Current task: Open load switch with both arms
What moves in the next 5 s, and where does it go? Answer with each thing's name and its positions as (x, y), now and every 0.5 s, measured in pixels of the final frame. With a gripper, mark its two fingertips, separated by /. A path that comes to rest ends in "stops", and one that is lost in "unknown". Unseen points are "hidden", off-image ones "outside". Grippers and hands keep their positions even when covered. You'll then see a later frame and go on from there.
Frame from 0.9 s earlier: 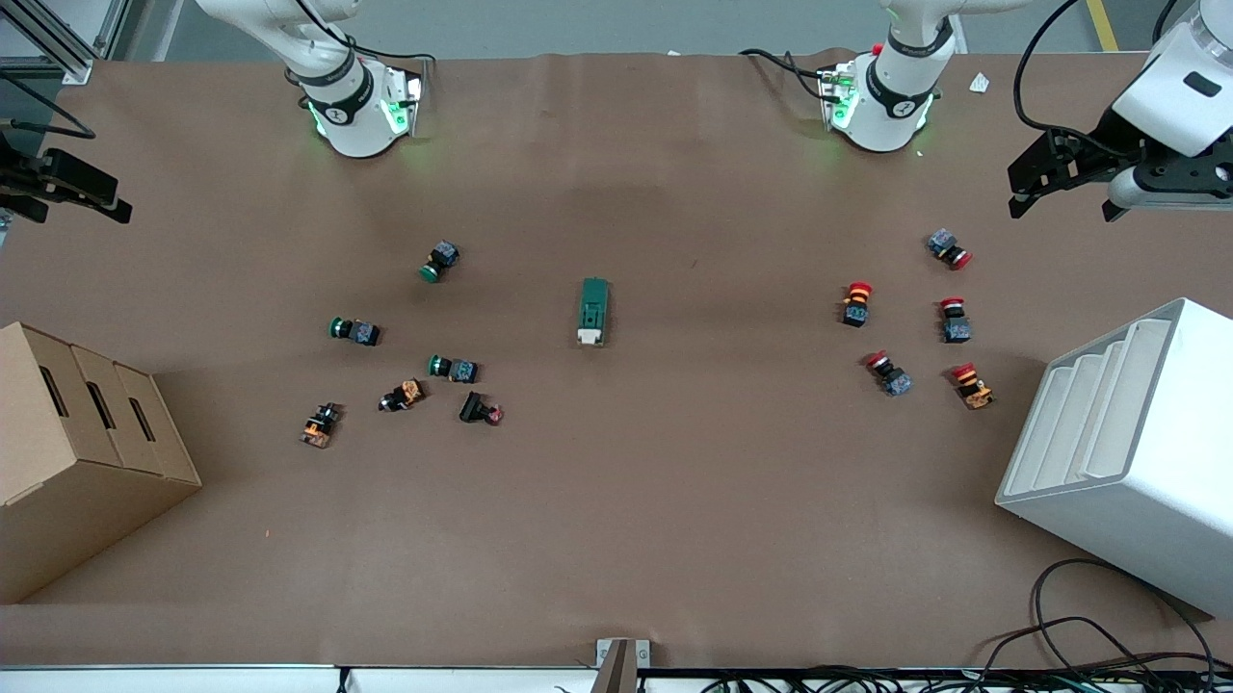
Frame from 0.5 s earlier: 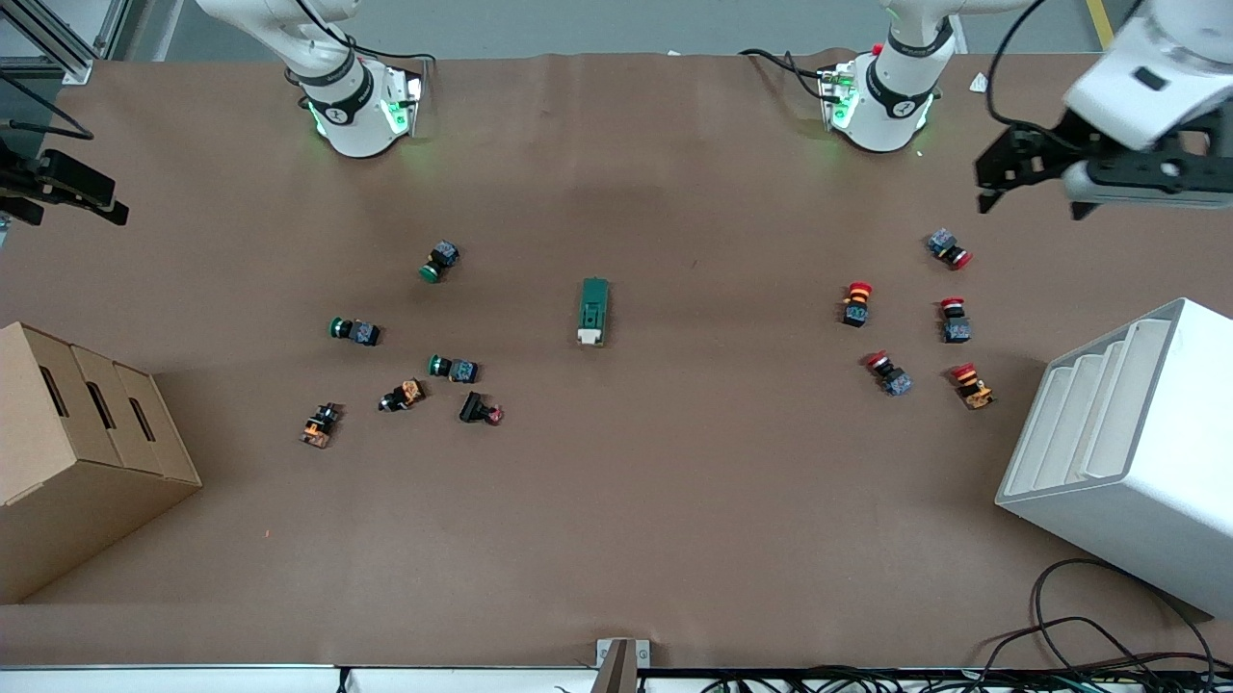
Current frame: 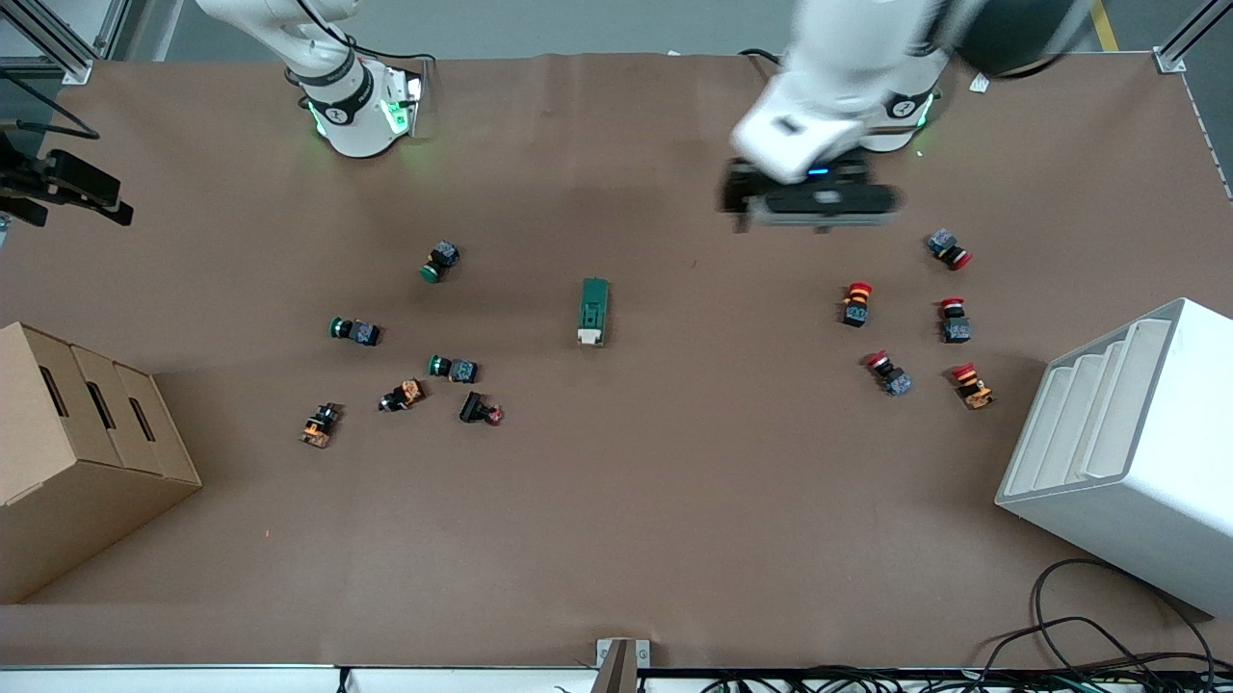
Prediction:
robot's left gripper: (743, 227)/(818, 227) (586, 239)/(645, 232) (554, 260)/(604, 252) (560, 272)/(609, 270) (568, 282)/(616, 282) (576, 295)/(623, 296) stops
robot's right gripper: (55, 222)/(133, 221) (134, 321)/(201, 322) (299, 326)/(351, 357) (479, 342)/(507, 387) (546, 322)/(562, 370) (576, 301)/(590, 349) (568, 289)/(583, 336) (568, 265)/(587, 311) (569, 243)/(590, 286) (551, 249)/(578, 289) (398, 337)/(450, 363)

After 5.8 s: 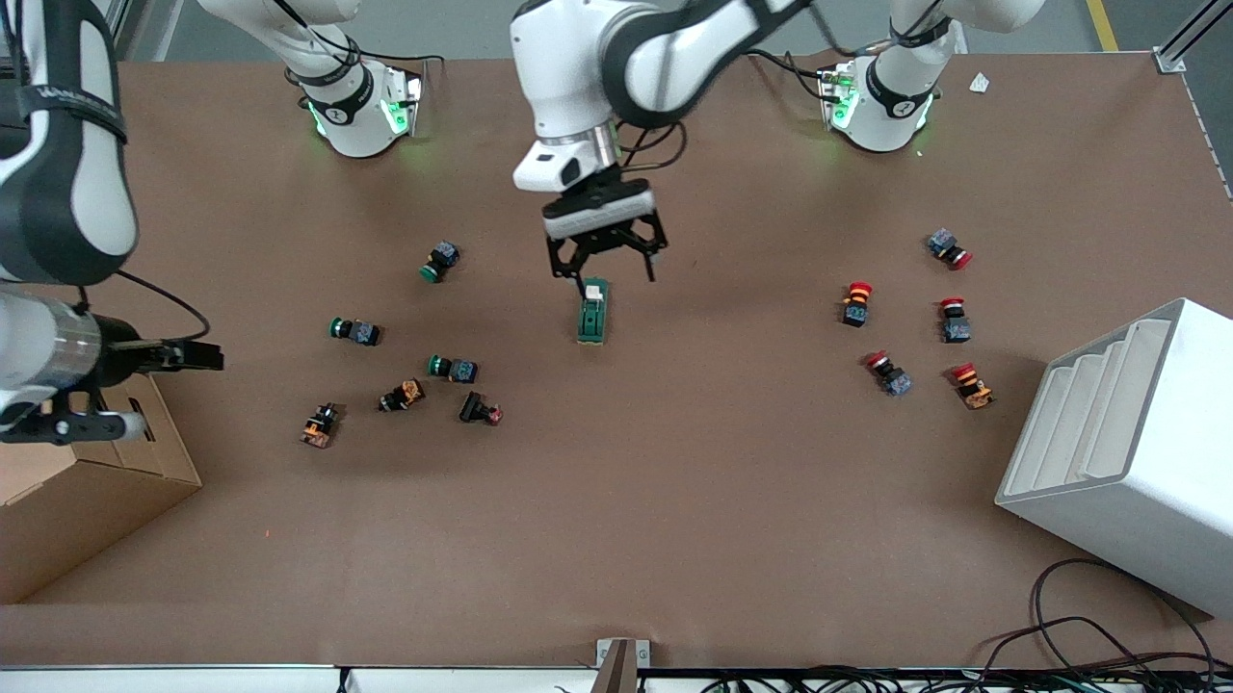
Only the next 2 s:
robot's left gripper: (587, 298)/(649, 281) (776, 297)/(857, 284) (958, 236)/(1049, 240) (987, 199)/(1075, 203) (990, 193)/(1076, 199)
robot's right gripper: (152, 365)/(220, 363) (124, 360)/(193, 359) (131, 354)/(200, 351) (123, 315)/(195, 310) (101, 258)/(176, 256)

